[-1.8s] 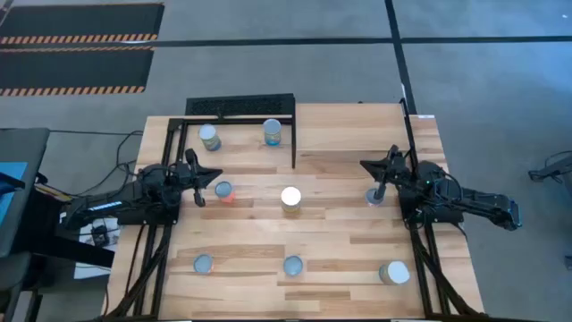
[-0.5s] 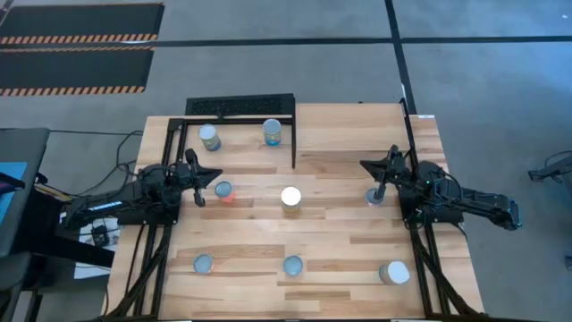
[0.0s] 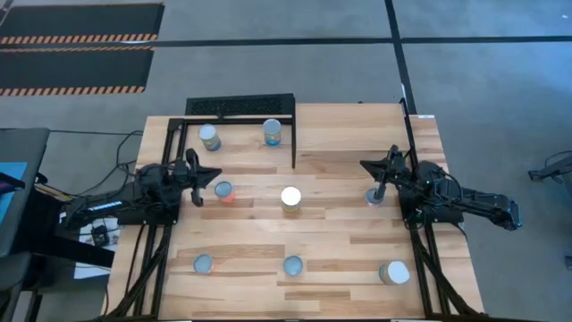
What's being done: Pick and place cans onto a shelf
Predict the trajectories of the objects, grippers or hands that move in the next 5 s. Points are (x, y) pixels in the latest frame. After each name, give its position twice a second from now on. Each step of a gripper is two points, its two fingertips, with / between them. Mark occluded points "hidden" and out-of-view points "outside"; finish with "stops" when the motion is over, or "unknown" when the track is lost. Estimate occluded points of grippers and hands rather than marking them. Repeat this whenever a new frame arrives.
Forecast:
tall yellow-green can: (290, 199) (290, 199) (290, 199) (290, 199) (290, 199) (292, 199) (299, 199) (305, 198) (307, 198) stops
robot's left gripper: (223, 174)/(223, 174) (230, 179)/(230, 179) (254, 184)/(254, 184) (278, 202)/(277, 204) (292, 200)/(289, 207) (290, 202)/(290, 203) (296, 206)/(296, 206) (310, 202)/(310, 202) (313, 203)/(313, 203) (316, 202)/(316, 204) (295, 197)/(295, 197)

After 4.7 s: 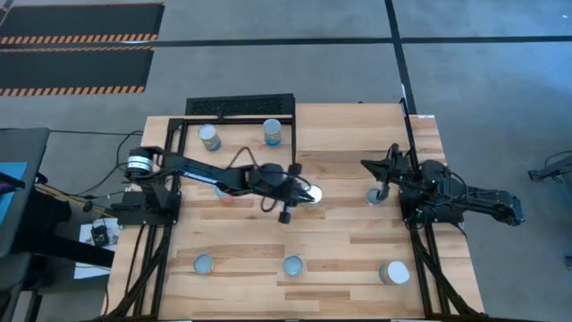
tall yellow-green can: (311, 198) (311, 198) (311, 198) (311, 197) (311, 196) (327, 174) hidden (393, 105) (388, 103) stops
robot's left gripper: (312, 199)/(312, 200) (282, 195)/(282, 195) (268, 184)/(268, 184) stops
robot's right gripper: (361, 163)/(361, 162) (343, 177)/(344, 176) (321, 199)/(321, 193) (314, 209)/(313, 198) (311, 202)/(311, 201) (323, 182)/(323, 182) (369, 122)/(369, 122) (386, 103)/(386, 103) (381, 99)/(382, 98) (379, 100)/(383, 97) (381, 96)/(385, 92)

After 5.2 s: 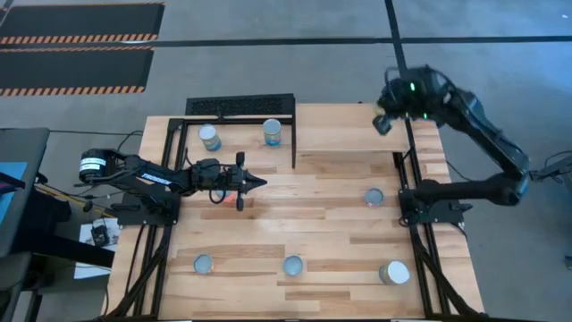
robot's left gripper: (267, 182)/(267, 182) (267, 183)/(267, 183) (267, 183)/(267, 183) (273, 176)/(273, 176) (273, 168)/(273, 168) (272, 167)/(272, 167) (272, 167)/(272, 167) (271, 166)/(271, 166) (267, 166)/(267, 166) (240, 181)/(241, 183) (226, 189)/(229, 196)
robot's right gripper: (375, 105)/(375, 105) (343, 154)/(343, 154) (339, 187)/(339, 187) (352, 191)/(352, 190) (359, 191)/(359, 190) (359, 190)/(359, 190) (357, 185)/(357, 185) (362, 182)/(362, 182) stops

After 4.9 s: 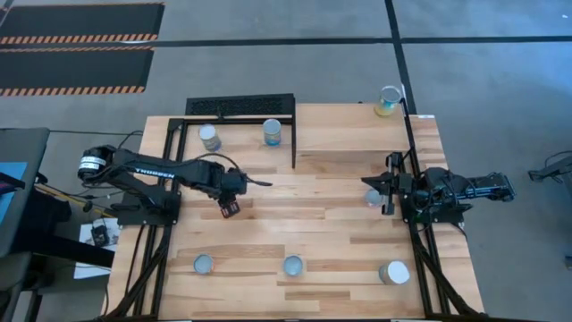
small orange can: (225, 191) (241, 193) (257, 194) (296, 164) (334, 135) (338, 130) (333, 131) stops
robot's left gripper: (227, 191)/(230, 197) (229, 191)/(231, 195) (259, 194)/(259, 194) (303, 160)/(303, 160) (336, 136)/(336, 136) (335, 134)/(335, 134) (332, 135)/(332, 136) (332, 132)/(332, 134) (333, 138)/(333, 138) (315, 141)/(315, 141) (279, 155)/(279, 155)
robot's right gripper: (363, 180)/(363, 180) (363, 180)/(363, 180) (363, 180)/(363, 180) (363, 180)/(363, 180) (363, 180)/(363, 179) (363, 179)/(363, 179) (363, 179)/(363, 179) (363, 179)/(363, 179) (363, 176)/(363, 176) (363, 171)/(363, 171) (354, 167)/(354, 167)

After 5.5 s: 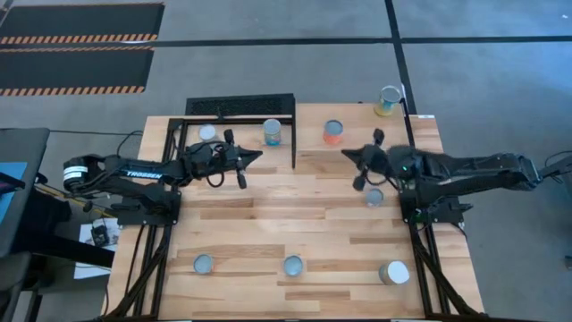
small orange can: (333, 131) hidden (333, 131) (342, 120) (356, 108) (360, 106) (359, 106) hidden (359, 106) stops
robot's right gripper: (341, 151)/(342, 150) (331, 138)/(334, 130) (331, 137)/(333, 130) (335, 125)/(335, 124) (354, 108)/(354, 107) (351, 107)/(351, 106) (350, 108)/(354, 104) (343, 117)/(344, 116) (323, 168)/(323, 167) (332, 187)/(332, 187) (339, 187)/(339, 186)

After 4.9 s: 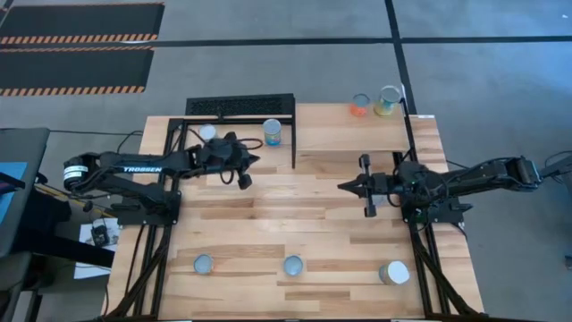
tall blue and beige can: (210, 138) (210, 138) (210, 138) (210, 138) (210, 138) (220, 145) (253, 169) (282, 183) (301, 187) (306, 190) (306, 190)
robot's left gripper: (259, 157)/(259, 157) (230, 143)/(233, 147) (211, 139)/(217, 147) (206, 137)/(211, 145) (212, 140)/(215, 145) (218, 145)/(218, 145) (251, 171)/(251, 171) (282, 183)/(282, 183) (302, 189)/(302, 189) (304, 188)/(303, 190) (292, 189)/(292, 189)
robot's right gripper: (339, 187)/(339, 186) (339, 187)/(338, 187) (346, 193)/(346, 193) (351, 186)/(351, 186) stops

